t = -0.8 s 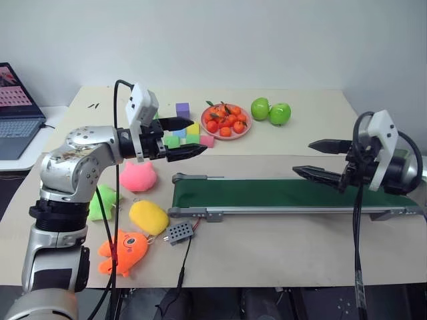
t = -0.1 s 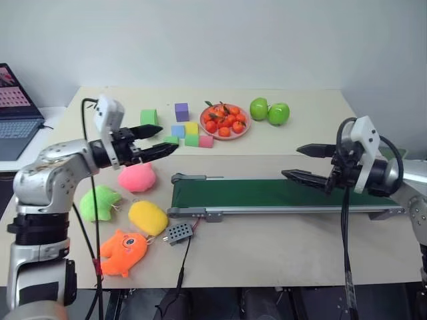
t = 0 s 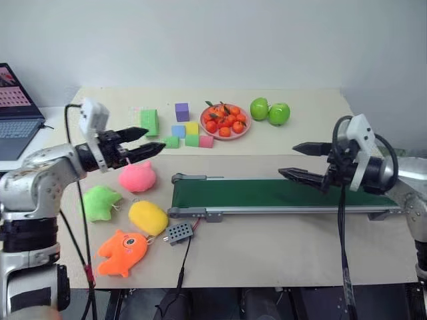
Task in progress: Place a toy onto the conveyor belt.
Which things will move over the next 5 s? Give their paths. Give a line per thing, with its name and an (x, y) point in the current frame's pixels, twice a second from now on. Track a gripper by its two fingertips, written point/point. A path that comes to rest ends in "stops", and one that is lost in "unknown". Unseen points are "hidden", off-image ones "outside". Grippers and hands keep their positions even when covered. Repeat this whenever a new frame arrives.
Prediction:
green plush toy: (99, 203) (99, 203) (99, 203) (103, 202) (111, 195) (84, 145) (153, 149) (192, 176) (206, 183) (240, 184) (279, 184)
left gripper: (149, 131)/(166, 144) (78, 174)/(87, 191) (53, 214)/(59, 233) (90, 195)/(95, 217) (105, 195)/(102, 205) (77, 144)/(75, 153) (149, 148)/(145, 159) (191, 175)/(184, 184) (202, 181)/(193, 197) (193, 164)/(193, 190) (201, 152)/(207, 181)
right gripper: (292, 148)/(278, 171) (266, 152)/(258, 176) (256, 153)/(250, 179) (268, 150)/(261, 176) (273, 149)/(264, 176) (270, 149)/(262, 174) (268, 151)/(259, 176) (270, 152)/(260, 177) (275, 154)/(264, 178) (282, 152)/(271, 177) (288, 146)/(275, 170)

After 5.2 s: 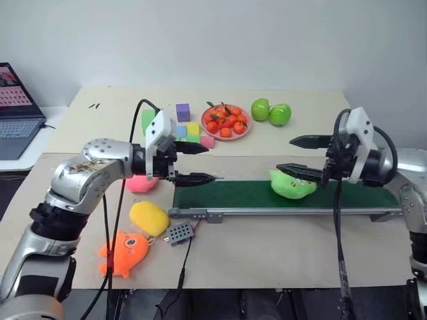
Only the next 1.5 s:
green plush toy: (294, 183) (332, 183) (370, 183) (391, 183)
left gripper: (209, 150)/(216, 178) (213, 133)/(223, 162) (215, 130)/(226, 158) (213, 129)/(224, 157)
right gripper: (289, 142)/(276, 167) (292, 133)/(277, 158) stops

